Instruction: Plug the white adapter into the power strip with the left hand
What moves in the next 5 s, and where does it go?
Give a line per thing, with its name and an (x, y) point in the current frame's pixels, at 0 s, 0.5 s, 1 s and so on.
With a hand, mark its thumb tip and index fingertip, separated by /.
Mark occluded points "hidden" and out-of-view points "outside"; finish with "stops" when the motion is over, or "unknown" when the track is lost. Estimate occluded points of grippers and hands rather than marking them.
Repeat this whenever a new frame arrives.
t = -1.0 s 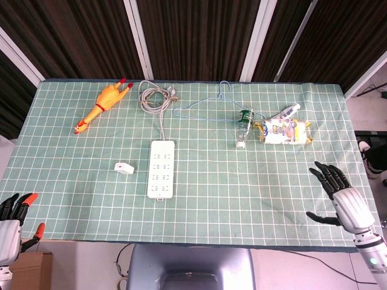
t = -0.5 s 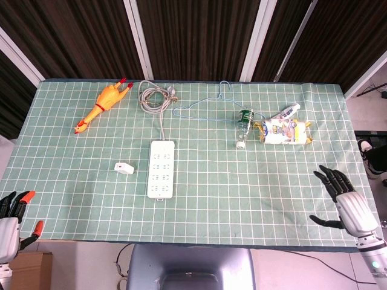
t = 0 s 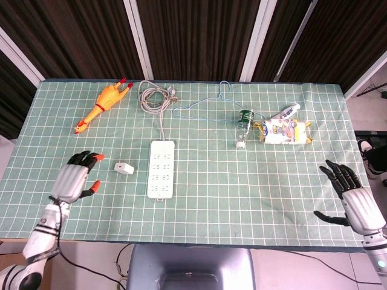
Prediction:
white adapter: (124, 169) (124, 169) (123, 168) (130, 164) (146, 162) (151, 163) (151, 164) (151, 165) hidden hidden hidden
left robot hand: (99, 181)/(103, 156) (125, 173)/(129, 152) (122, 173)/(124, 158) (128, 169)/(128, 155) (142, 167)/(145, 153) (147, 168)/(150, 154) (147, 169)/(150, 155) (148, 169)/(152, 157) (157, 167)/(160, 155) (161, 165)/(164, 153) (167, 161)/(169, 149)
right robot hand: (314, 212)/(320, 167) (317, 213)/(324, 169) (317, 214)/(324, 170) (316, 214)/(322, 169) (316, 214)/(322, 170) (317, 215)/(324, 170) (319, 215)/(325, 171) (320, 216)/(327, 172) (321, 217)/(328, 173) stops

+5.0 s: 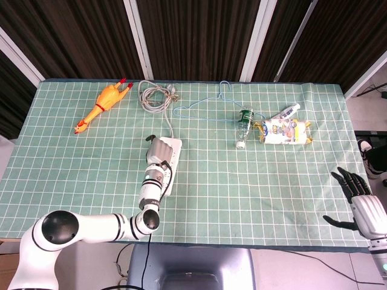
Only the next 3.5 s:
left robot hand: (167, 161)/(169, 149) (169, 160)/(171, 148) (168, 160)/(169, 147) (165, 159)/(168, 141) (155, 166)/(163, 152) (156, 170)/(164, 155) (160, 172)/(166, 158) (156, 166)/(164, 147)

